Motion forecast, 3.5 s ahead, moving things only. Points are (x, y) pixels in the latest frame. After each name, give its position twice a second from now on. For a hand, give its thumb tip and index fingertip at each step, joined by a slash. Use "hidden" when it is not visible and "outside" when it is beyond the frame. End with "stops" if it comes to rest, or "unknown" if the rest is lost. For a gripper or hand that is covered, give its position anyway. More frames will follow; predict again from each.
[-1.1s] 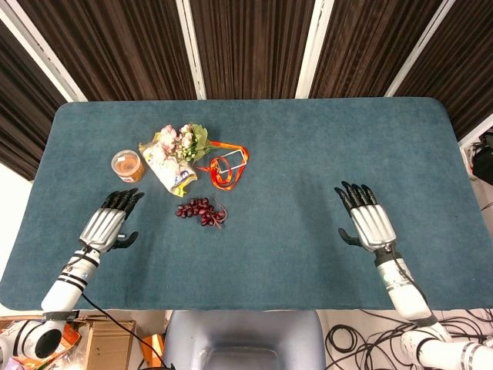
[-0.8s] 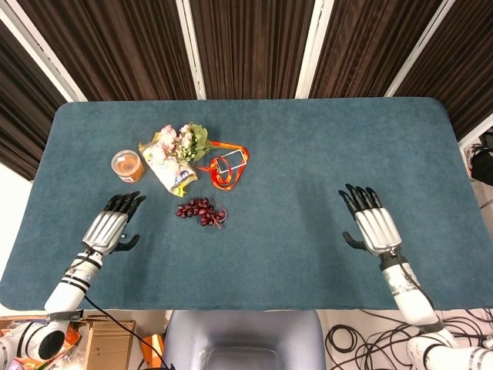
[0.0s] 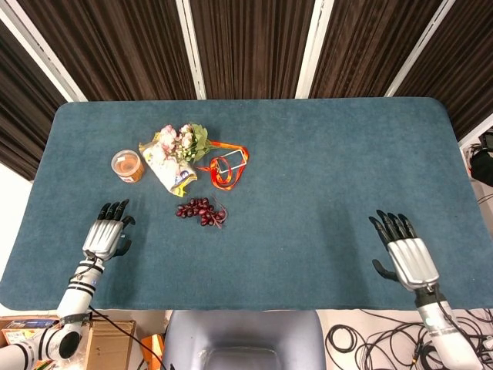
left robot hand: (129, 241)/(134, 224) (125, 240)/(127, 228) (122, 239)/(124, 233) (120, 239)/(121, 234) (122, 238)/(122, 232) (127, 234)/(126, 229) (123, 233)/(122, 227) (123, 230)/(126, 210)
right robot hand: (374, 261)/(370, 217) (381, 262)/(379, 219) (385, 262)/(384, 218) (387, 263)/(386, 219) stops

